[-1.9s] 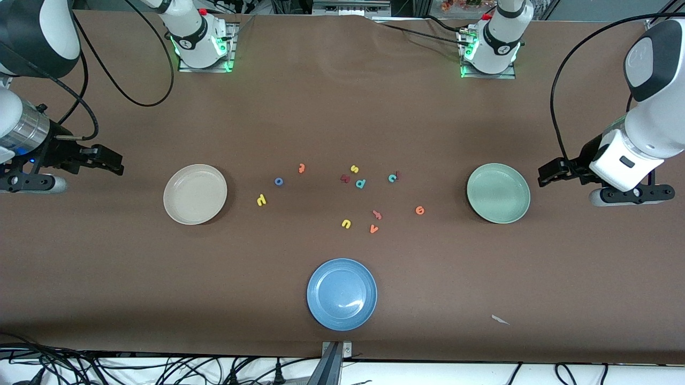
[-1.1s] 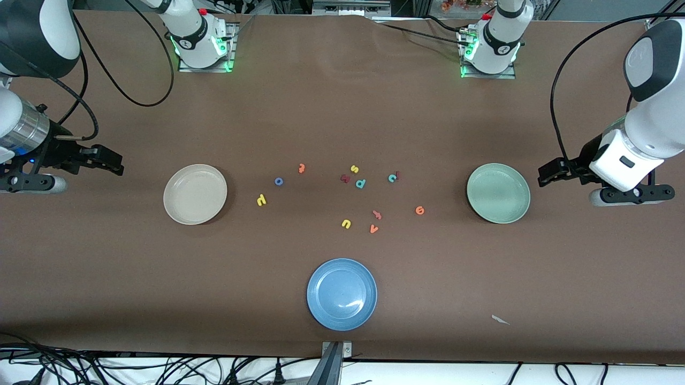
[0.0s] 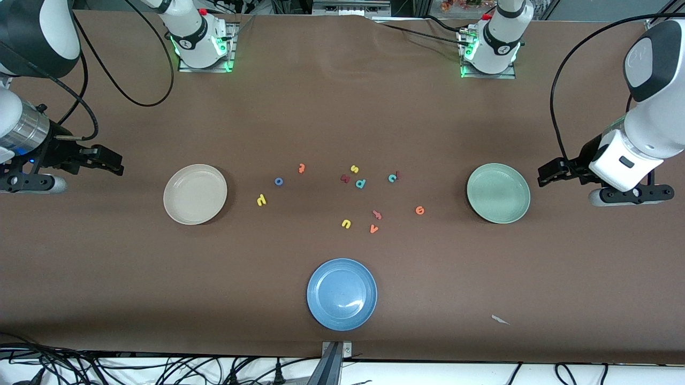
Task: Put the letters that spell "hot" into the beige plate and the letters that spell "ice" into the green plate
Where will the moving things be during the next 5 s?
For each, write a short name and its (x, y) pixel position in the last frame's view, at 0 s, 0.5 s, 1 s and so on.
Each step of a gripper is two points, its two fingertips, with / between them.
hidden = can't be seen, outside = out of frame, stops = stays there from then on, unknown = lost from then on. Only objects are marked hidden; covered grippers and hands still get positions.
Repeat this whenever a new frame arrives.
robot's left gripper: (540, 183)/(579, 181) (541, 182)/(580, 180) (541, 182)/(579, 180) (540, 182)/(579, 180) (540, 182)/(579, 180) (551, 181)/(590, 181) (559, 192)/(593, 191) (540, 196)/(573, 195) (474, 201)/(504, 194) (422, 219)/(445, 204) (415, 223)/(434, 208)
robot's right gripper: (80, 171)/(121, 172) (80, 171)/(121, 172) (80, 172)/(120, 173) (81, 172)/(121, 173) (82, 172)/(122, 173) (91, 175)/(131, 176) (128, 177)/(167, 174) (183, 180)/(219, 178) (216, 191)/(248, 188) (233, 206)/(262, 201) (242, 198)/(269, 192)

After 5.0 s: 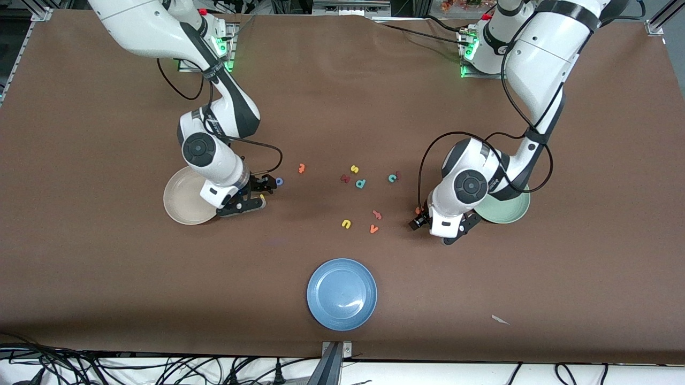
yellow letter h: (261, 200) (261, 200) (261, 200) (261, 200) (261, 200) (261, 200) (251, 199) (211, 196) (176, 200) (189, 204) hidden
orange letter e: (420, 211) hidden hidden hidden hidden hidden hidden hidden hidden (478, 187) (478, 187)
robot's left gripper: (415, 223)/(434, 208) (408, 217)/(425, 204) (408, 215)/(421, 206) (410, 216)/(423, 207) (419, 213)/(425, 209) (470, 195)/(478, 193) (480, 183)/(489, 182) (466, 189)/(494, 183) (415, 188)/(443, 179) (386, 187)/(412, 180) (384, 185)/(410, 179)
robot's right gripper: (243, 197)/(270, 191) (244, 198)/(269, 191) (248, 199)/(270, 193) (253, 200)/(270, 195) (255, 199)/(268, 196) (258, 199)/(266, 197) (253, 199)/(260, 197) (200, 199)/(208, 196) (169, 195)/(178, 192) (173, 194)/(187, 189) (205, 189)/(221, 186)

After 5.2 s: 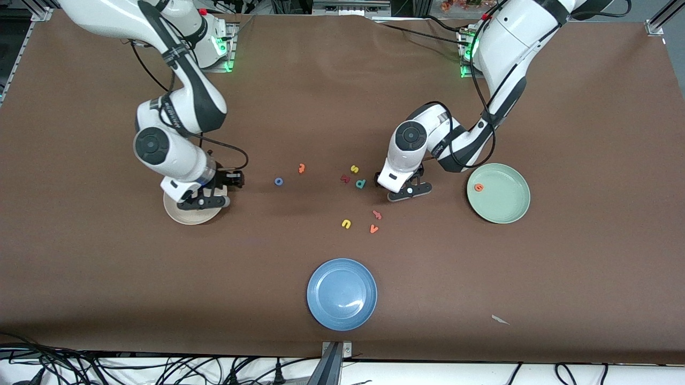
robot's left gripper: (384, 185)/(409, 179) (387, 185)/(402, 180) (391, 183)/(396, 182) (391, 183)/(398, 181) (392, 182)/(403, 179) (391, 177)/(403, 174) (393, 173)/(399, 171) (395, 172)/(398, 171) (417, 177)/(420, 176) (482, 175)/(484, 174) (499, 176)/(503, 177)
robot's right gripper: (222, 187)/(240, 185) (254, 181)/(272, 183) (265, 177)/(283, 179) (268, 175)/(285, 177) (273, 174)/(289, 175) (269, 177)/(286, 177) (269, 177)/(284, 177) (269, 180)/(284, 180) (272, 181)/(285, 181) (274, 181)/(284, 181) (268, 183)/(276, 183)

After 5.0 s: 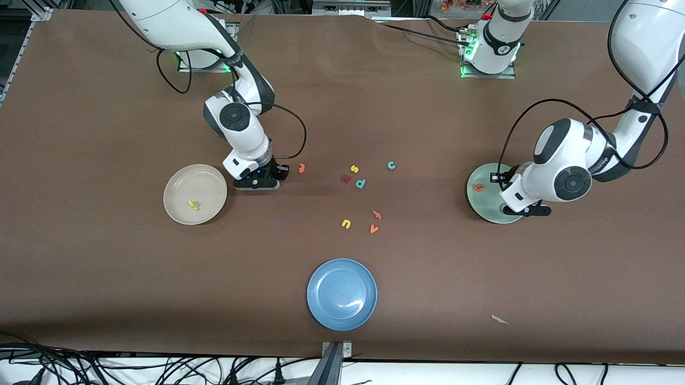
orange letter t: (302, 168) (302, 168) (302, 168) (302, 168) (302, 168) (302, 168) hidden hidden (302, 168) (302, 168) (271, 173)
robot's left gripper: (500, 176)/(503, 177) (481, 179)/(503, 179) (418, 180)/(444, 173) (386, 178)/(407, 167) (384, 174)/(403, 161) (380, 168)/(396, 158) (382, 168)/(394, 160) (387, 169)/(397, 163) (388, 169)/(396, 163) (391, 169)/(397, 165) (423, 175)/(430, 172)
robot's right gripper: (269, 183)/(277, 183) (245, 185)/(253, 185) (198, 194)/(208, 193) (198, 193)/(213, 191) (254, 177)/(268, 180) (284, 175)/(297, 180) (294, 170)/(307, 177) (293, 168)/(306, 175) (294, 166)/(306, 173) stops

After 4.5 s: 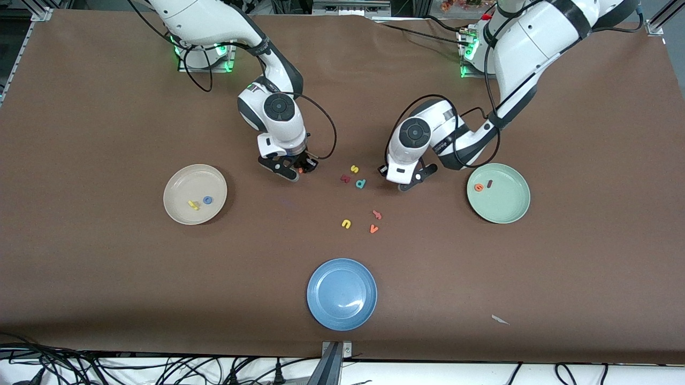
orange letter t: (302, 168) (270, 174) (238, 179) (210, 184) stops
robot's left gripper: (392, 169)/(397, 166) (426, 175)/(433, 172) (496, 177)/(504, 175) (511, 193)/(519, 192) (506, 201)/(527, 198) (530, 193)/(566, 190) (544, 189)/(582, 185) (549, 190)/(587, 186) (556, 182)/(597, 177) stops
robot's right gripper: (297, 166)/(306, 170) (297, 168)/(302, 170) (248, 176)/(254, 177) (202, 182)/(209, 183) (194, 182)/(209, 183) (166, 183)/(196, 185) (137, 175)/(174, 176) (111, 169)/(150, 167) (102, 164)/(141, 162) (98, 163)/(138, 161) (89, 164)/(131, 162)

